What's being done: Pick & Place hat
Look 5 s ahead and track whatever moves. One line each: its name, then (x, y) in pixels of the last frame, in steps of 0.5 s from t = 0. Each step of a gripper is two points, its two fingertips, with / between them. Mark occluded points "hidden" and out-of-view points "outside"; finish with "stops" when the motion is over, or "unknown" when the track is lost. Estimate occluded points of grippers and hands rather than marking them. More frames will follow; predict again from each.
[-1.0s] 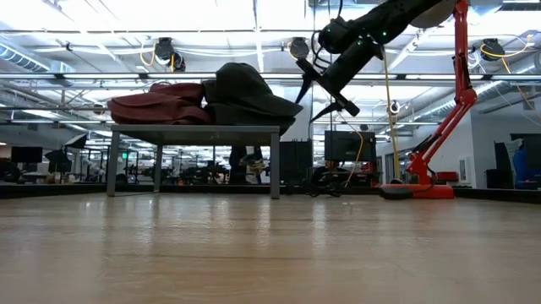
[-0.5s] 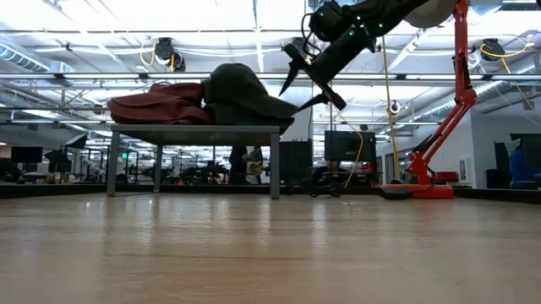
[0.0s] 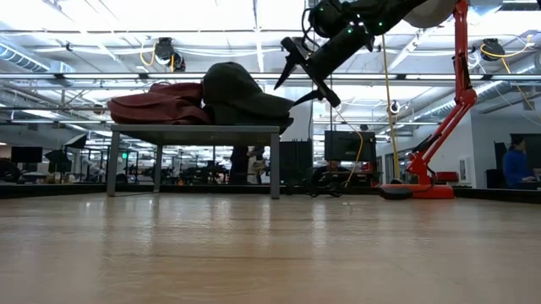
robot's left gripper: outside outside outside outside (151, 6)/outside (140, 20)/(131, 12) (134, 25)/(126, 16) (134, 35)/(128, 26) (132, 33)/(123, 22) stops
robot's right gripper: (276, 89)/(290, 106) (300, 61)/(314, 76) outside/(311, 11) (378, 21)/(363, 46) (394, 68)/(382, 86) (400, 70)/(390, 86) (411, 79)/(401, 93) (416, 96)/(410, 109) (412, 73)/(407, 87) (412, 66)/(406, 82) (412, 66)/(406, 81)

